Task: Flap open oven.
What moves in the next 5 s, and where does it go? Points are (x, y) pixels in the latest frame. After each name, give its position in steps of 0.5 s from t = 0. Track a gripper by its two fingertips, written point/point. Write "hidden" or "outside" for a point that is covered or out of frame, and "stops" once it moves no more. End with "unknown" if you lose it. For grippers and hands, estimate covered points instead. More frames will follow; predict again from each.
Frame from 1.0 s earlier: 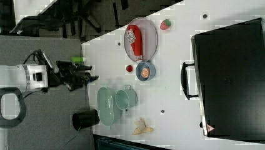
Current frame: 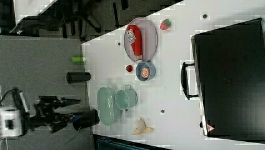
oven door with black handle: (195, 80) (195, 80) (195, 80) (195, 80) (195, 80) (195, 80) (195, 80) (194, 80) (192, 80) (188, 80) (187, 80)
black two-finger gripper: (80, 101)/(80, 116) (104, 96)/(105, 106) (127, 90)/(129, 96) (150, 88)/(153, 89) (173, 88)/(176, 88) (191, 88)/(195, 86) (193, 84)/(197, 83) (191, 83)/(195, 83) (188, 83)/(191, 83) (179, 80)/(182, 81) (175, 81)/(178, 81)

